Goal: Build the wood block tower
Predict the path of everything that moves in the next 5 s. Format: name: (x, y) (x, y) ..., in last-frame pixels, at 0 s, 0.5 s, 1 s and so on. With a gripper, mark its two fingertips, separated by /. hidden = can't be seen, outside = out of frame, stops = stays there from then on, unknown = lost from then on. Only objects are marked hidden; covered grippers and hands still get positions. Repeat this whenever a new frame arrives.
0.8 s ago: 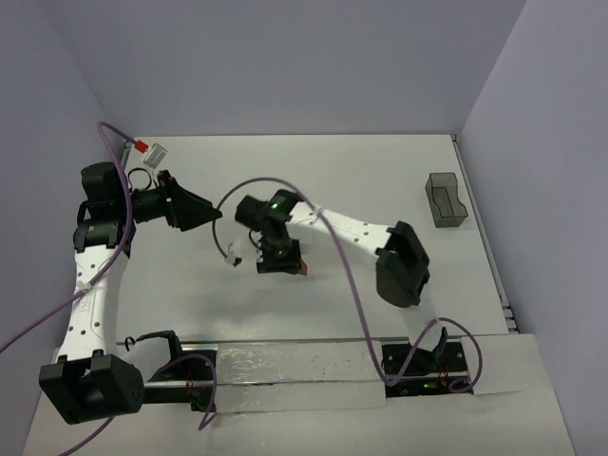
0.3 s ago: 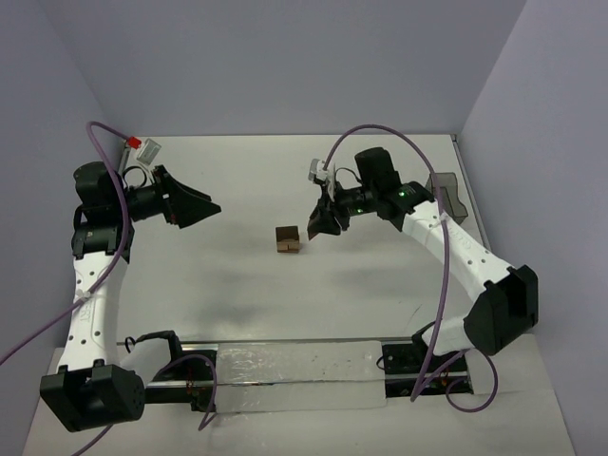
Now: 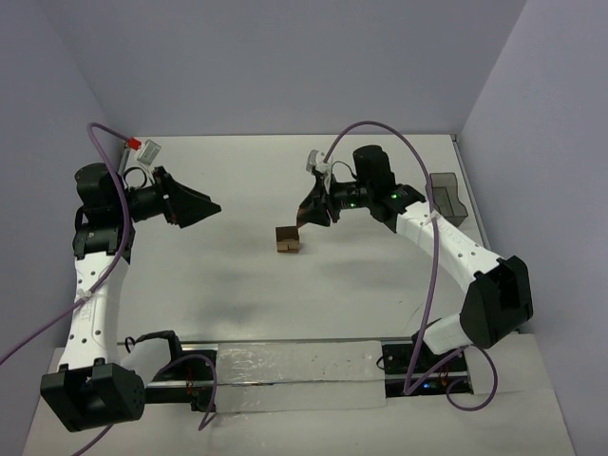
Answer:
reddish-brown triangular wood block: (302, 219) (294, 207) (286, 217) (284, 222) (283, 226) (280, 228) (280, 227) (280, 226) (279, 223) (281, 225) (286, 229)
robot's left gripper: (210, 197)/(220, 205) (242, 219)/(248, 232) (258, 211)/(261, 223) (272, 212)/(274, 226) (277, 218)/(279, 232) (279, 221)/(281, 231) (279, 225)/(280, 231) (276, 227)/(277, 233) (271, 217)/(272, 227) (277, 220)/(276, 229) (282, 225)/(281, 233)
robot's right gripper: (297, 218)/(299, 207) (291, 205)/(291, 196) (285, 214)/(283, 205) (281, 222)/(280, 213) (279, 224)/(278, 215) (277, 225)/(275, 216) (276, 224)/(275, 216) (282, 227)/(277, 204) (337, 188)/(341, 171) (350, 208)/(360, 195) (351, 213)/(360, 200)

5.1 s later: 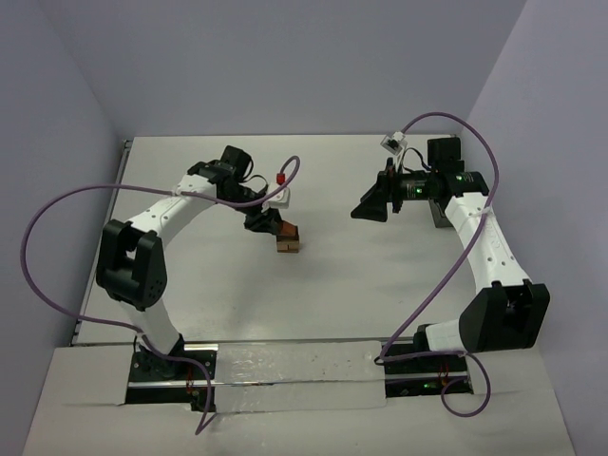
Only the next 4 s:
robot's left gripper: (282, 225)/(281, 233) (285, 224)/(284, 232) (286, 221)/(286, 229) (286, 222)/(285, 230) (285, 223)/(285, 231) (285, 223)/(285, 231) (286, 216)/(284, 239) (274, 197)/(276, 224) (196, 211)/(220, 224)
robot's right gripper: (351, 213)/(360, 200) (351, 212)/(359, 200) (351, 212)/(359, 200) (351, 212)/(359, 200) (351, 212)/(359, 200) (351, 212)/(359, 200) (351, 213)/(359, 200) (353, 210)/(365, 197) (371, 214)/(397, 206)

